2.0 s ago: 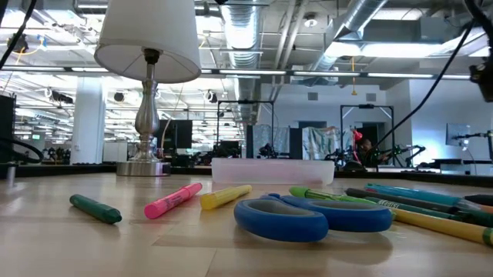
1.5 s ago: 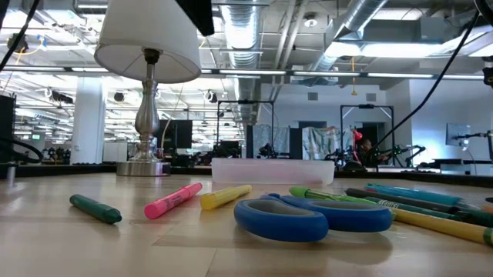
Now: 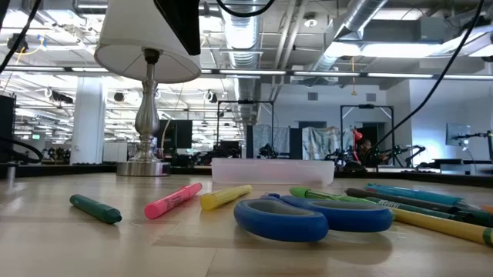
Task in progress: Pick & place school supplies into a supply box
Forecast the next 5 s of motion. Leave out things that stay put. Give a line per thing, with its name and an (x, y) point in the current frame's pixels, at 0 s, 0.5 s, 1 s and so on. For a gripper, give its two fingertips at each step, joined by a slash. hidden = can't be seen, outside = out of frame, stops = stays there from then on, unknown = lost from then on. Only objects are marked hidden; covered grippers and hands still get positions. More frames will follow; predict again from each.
robot's left gripper: (193, 54)/(194, 54) (190, 53)/(193, 52) (171, 41)/(175, 39) (143, 24)/(150, 19) (134, 24)/(140, 20) (137, 27)/(142, 25) (140, 30)/(146, 28) (140, 30)/(146, 28) (141, 30)/(146, 28) (154, 7)/outside (128, 98)/(90, 93)
robot's right gripper: outside (476, 94)/(475, 94) (345, 107)/(345, 107) (292, 124)/(292, 124) (290, 155)/(291, 154) (293, 143)/(296, 143) (288, 116)/(292, 118) (288, 115)/(291, 117) (288, 115)/(292, 117) (305, 92)/(306, 96) (373, 8)/(370, 18)

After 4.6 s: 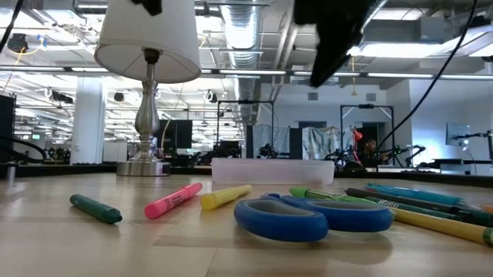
dark green crayon: (96, 209) (96, 209) (96, 209) (96, 209) (99, 208) (112, 207) (119, 204) (124, 172) (227, 118) (261, 122) hidden
pink highlighter: (173, 201) (173, 201) (173, 201) (173, 201) (172, 201) (175, 200) (193, 199) stops
robot's left gripper: (154, 13)/(138, 2) (119, 117)/(77, 114) (113, 185)/(67, 188) (114, 195)/(68, 200) (101, 212)/(53, 219) (92, 215)/(83, 216) (85, 211)/(82, 212) (90, 176)/(90, 176) (213, 106)/(213, 106) (253, 127)/(253, 127) (256, 127)/(257, 127)
robot's right gripper: (314, 79)/(314, 84) outside/(388, 4) outside outside outside outside outside outside outside outside outside

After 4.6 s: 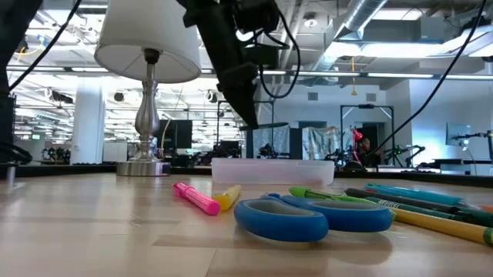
orange pencil: (482, 208) (482, 208) (482, 208) (482, 208) (482, 208) (482, 208) (483, 207) (485, 205) (488, 202) stops
robot's left gripper: (255, 127)/(256, 127) (256, 127)/(258, 127) (259, 107)/(263, 103) (244, 44)/(244, 36) (224, 9)/outside (218, 11)/(215, 2) stops
robot's right gripper: outside outside (483, 60)/(491, 69) (441, 133)/(459, 137) (437, 186)/(458, 187) (437, 187)/(459, 187) (464, 209)/(487, 209) outside outside outside outside

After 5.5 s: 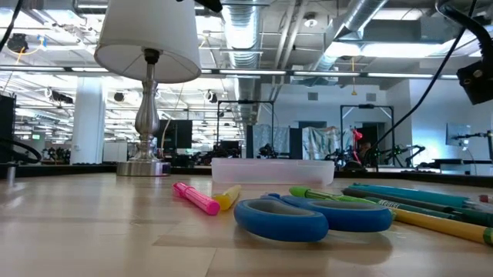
orange pencil: (490, 199) (437, 170) (384, 141) (337, 125) (299, 128) (280, 140) (277, 155) (276, 169) (276, 177) stops
robot's left gripper: (220, 9)/outside (192, 29)/(190, 20) (180, 24)/(179, 14) (139, 2)/outside outside outside outside outside outside (191, 8)/(191, 2) (210, 52)/(196, 44)
robot's right gripper: outside outside (410, 123)/(410, 123) (301, 117)/(301, 117) (271, 108)/(271, 108) (265, 131)/(265, 131) (274, 145)/(275, 145) (270, 119)/(272, 121) (295, 50)/(294, 56) outside outside

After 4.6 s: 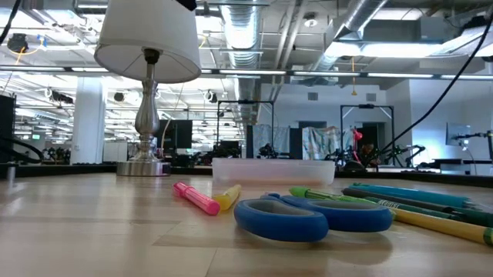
pink highlighter: (196, 199) (196, 199) (199, 199) (202, 199) (206, 198) (205, 196) (185, 185) (219, 130) (255, 114) (264, 120) (267, 163)
yellow highlighter: (227, 197) (227, 197) (230, 197) (232, 197) (234, 196) (240, 190) stops
robot's left gripper: (195, 9)/(193, 2) (213, 74)/(196, 68) (204, 161)/(178, 162) (211, 190)/(186, 194) (193, 207)/(173, 210) (170, 212)/(164, 213) (147, 203)/(140, 203) (204, 125)/(200, 124) (259, 121)/(259, 121) (261, 125)/(262, 125) (258, 126)/(260, 127)
robot's right gripper: outside outside outside outside outside outside outside outside outside outside/(440, 5) outside/(437, 6)

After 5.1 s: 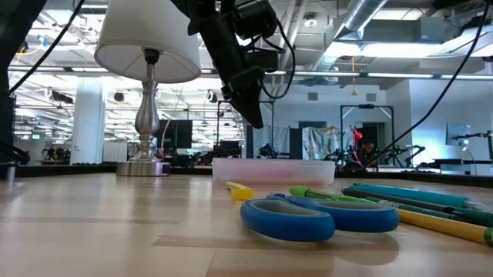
teal pen: (418, 195) (418, 195) (418, 195) (418, 195) (418, 195) (419, 195) (422, 195) (428, 195) (436, 195) (438, 189) (439, 183)
robot's left gripper: (258, 126)/(260, 127) (259, 87)/(262, 84) outside outside outside outside outside outside outside outside outside
robot's right gripper: outside/(437, 5) (424, 30)/(429, 41) (404, 109)/(412, 114) (398, 156)/(407, 160) (400, 179)/(410, 181) (382, 176)/(393, 179) (399, 196)/(409, 198) (443, 208)/(450, 209) (450, 209)/(452, 208) (450, 200)/(451, 200) (431, 173)/(431, 173)

